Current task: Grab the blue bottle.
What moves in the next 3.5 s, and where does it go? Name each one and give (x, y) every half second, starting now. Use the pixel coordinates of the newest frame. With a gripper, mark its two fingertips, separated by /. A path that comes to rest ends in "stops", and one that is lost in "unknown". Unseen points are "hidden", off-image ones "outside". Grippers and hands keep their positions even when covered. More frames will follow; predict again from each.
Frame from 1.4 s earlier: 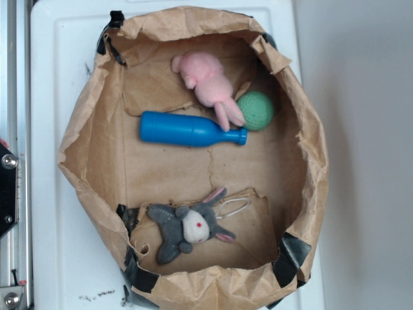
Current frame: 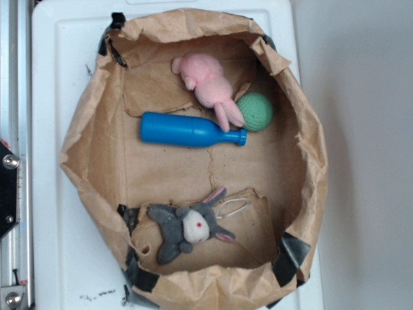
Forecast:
blue bottle: (188, 131) (188, 131) (188, 131) (188, 131) (188, 131) (188, 132) (188, 136) (188, 141)
pink plush bunny: (208, 85) (208, 85) (208, 85) hidden hidden hidden hidden (226, 82)
green crochet ball: (254, 111) (254, 111) (254, 111) hidden hidden hidden hidden (268, 104)
gray plush bunny: (186, 227) (186, 227) (186, 227) (186, 227) (186, 227) (187, 226) (190, 224) (194, 222)
black robot gripper: outside outside outside (223, 71)/(220, 125) (246, 76)/(248, 129) (260, 84)/(266, 135) (237, 98)/(238, 146) (214, 112)/(211, 157)

